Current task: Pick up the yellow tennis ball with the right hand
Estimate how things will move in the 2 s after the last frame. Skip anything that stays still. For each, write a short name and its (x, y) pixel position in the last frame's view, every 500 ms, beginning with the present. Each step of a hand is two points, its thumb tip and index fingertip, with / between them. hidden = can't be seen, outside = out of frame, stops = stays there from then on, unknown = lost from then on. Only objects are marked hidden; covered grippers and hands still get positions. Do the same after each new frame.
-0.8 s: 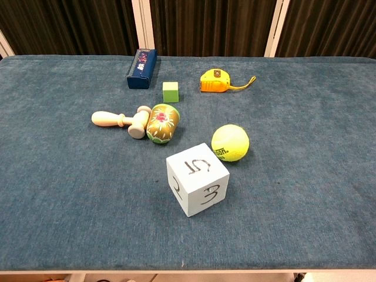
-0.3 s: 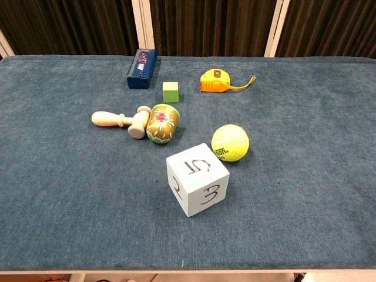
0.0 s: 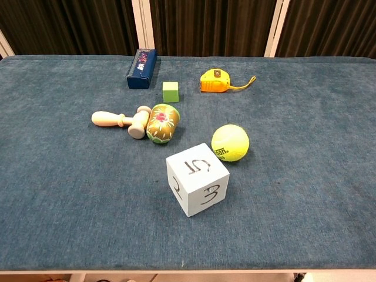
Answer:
yellow tennis ball: (230, 143) (230, 143) (230, 143) (229, 143) (237, 103)
robot hand: outside outside (257, 154)/(223, 95) (238, 160)/(207, 112) (226, 122)/(212, 91)

